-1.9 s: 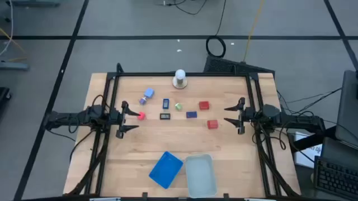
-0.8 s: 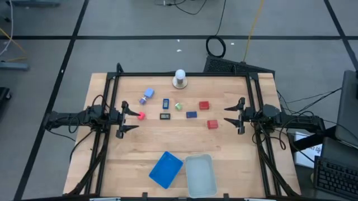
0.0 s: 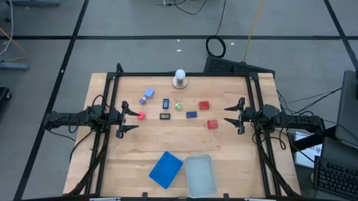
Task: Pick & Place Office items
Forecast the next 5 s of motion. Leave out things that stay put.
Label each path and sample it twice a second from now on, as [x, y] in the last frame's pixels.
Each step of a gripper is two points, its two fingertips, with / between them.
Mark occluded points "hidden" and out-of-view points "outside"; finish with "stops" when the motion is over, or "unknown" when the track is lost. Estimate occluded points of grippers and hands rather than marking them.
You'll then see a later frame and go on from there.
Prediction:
robot's right gripper: [223, 119]/[223, 111] [223, 119]/[223, 111] [223, 119]/[223, 111] [223, 119]/[223, 111] [223, 119]/[223, 111] [223, 119]/[223, 111] [225, 116]/[225, 108] [226, 114]/[226, 107] [224, 114]/[223, 106] [212, 121]/[214, 110] [208, 125]/[210, 114]

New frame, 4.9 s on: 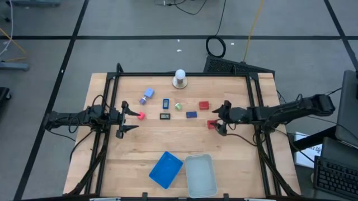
red block: [213, 124] [213, 124] [213, 124] [213, 124] [213, 124] [213, 124] [211, 123] [204, 120] [200, 120] [196, 120] [195, 117]
robot's left gripper: [141, 116]/[139, 126] [141, 116]/[139, 126] [141, 116]/[139, 126] [141, 116]/[139, 126] [141, 116]/[139, 126] [141, 116]/[139, 126] [141, 116]/[139, 126] [139, 114]/[138, 124] [142, 110]/[140, 119] [151, 112]/[151, 122] [174, 112]/[174, 121]
robot's right gripper: [209, 123]/[211, 113] [210, 130]/[211, 120] [211, 130]/[212, 119] [211, 130]/[212, 120] [211, 128]/[212, 121] [211, 128]/[212, 121] [209, 127]/[210, 120] [202, 124]/[203, 116] [198, 123]/[199, 115] [193, 125]/[193, 116] [192, 120]/[193, 111]

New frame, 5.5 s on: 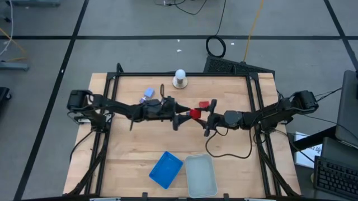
red block: [195, 114] [196, 112] [197, 110] [197, 110] [198, 110] [197, 105] [193, 100] [186, 113] [172, 138] [163, 156] [163, 162]
robot's left gripper: [191, 109]/[193, 116] [195, 108]/[198, 114] [195, 106]/[198, 112] [197, 106]/[198, 109] [197, 107]/[198, 110] [197, 105]/[197, 108] [192, 97]/[193, 101] [185, 107]/[185, 111] [172, 130]/[170, 135] [162, 157]/[159, 161] [166, 162]/[164, 166]
robot's right gripper: [193, 117]/[194, 108] [194, 114]/[196, 106] [194, 112]/[197, 105] [195, 112]/[197, 104] [194, 112]/[197, 104] [195, 111]/[199, 102] [194, 113]/[198, 103] [198, 116]/[201, 107] [212, 116]/[213, 106] [215, 113]/[217, 103] [215, 112]/[218, 102]

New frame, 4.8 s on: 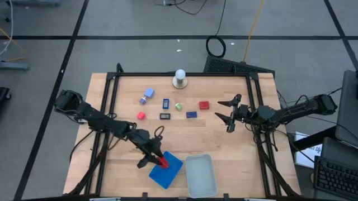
red block: [163, 162] [163, 162] [161, 160] [160, 157] [161, 158] [163, 162] [161, 160] [161, 164] [162, 161] [163, 156] [164, 154]
robot's left gripper: [164, 161]/[162, 165] [165, 160]/[164, 164] [166, 154]/[167, 158] [165, 155]/[167, 158] [163, 155]/[165, 158] [163, 159]/[166, 165] [166, 154]/[171, 165] [167, 170]/[167, 181] [163, 163]/[166, 174] [166, 157]/[169, 167] [169, 152]/[168, 165]

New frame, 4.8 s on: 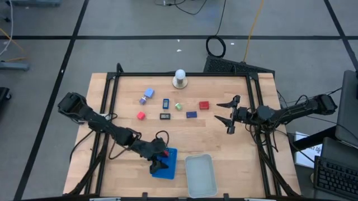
red block: [204, 105] [204, 105] [204, 105] [204, 105] [204, 105] [204, 105] [204, 105] [204, 105] [203, 106] [201, 108] [199, 110]
robot's left gripper: [168, 157]/[169, 168] [170, 139]/[170, 154] [167, 117]/[168, 130] [151, 106]/[153, 117] stops
robot's right gripper: [214, 115]/[217, 105] [214, 116]/[216, 106] [213, 119]/[214, 109] [213, 120]/[215, 110] [212, 120]/[214, 111] [210, 113]/[214, 105] [206, 107]/[208, 99] [204, 108]/[204, 101] [205, 110]/[206, 103] [203, 109]/[204, 103] [199, 112]/[199, 105]

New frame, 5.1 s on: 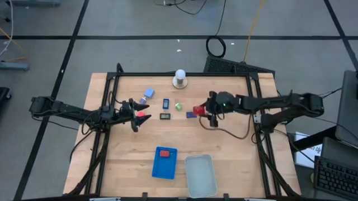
red block: [199, 111] [196, 114] [195, 117] [196, 116] [196, 116] [196, 116] [196, 116] [196, 116] [197, 117] [196, 118] [195, 119]
robot's left gripper: [150, 106]/[151, 115] [151, 106]/[152, 113] [170, 106]/[173, 113] [187, 110]/[190, 117] [187, 111]/[190, 118] [194, 113]/[198, 121] [197, 113]/[201, 120] [197, 115]/[199, 118] [197, 114]/[199, 118] [197, 115]/[199, 118] [192, 120]/[193, 124]
robot's right gripper: [199, 115]/[199, 107] [197, 118]/[198, 110] [196, 120]/[197, 112] [196, 119]/[197, 111] [196, 118]/[198, 111] [196, 118]/[197, 110] [196, 118]/[198, 111] [196, 118]/[198, 111] [196, 119]/[198, 111] [196, 121]/[200, 108] [204, 122]/[208, 107]

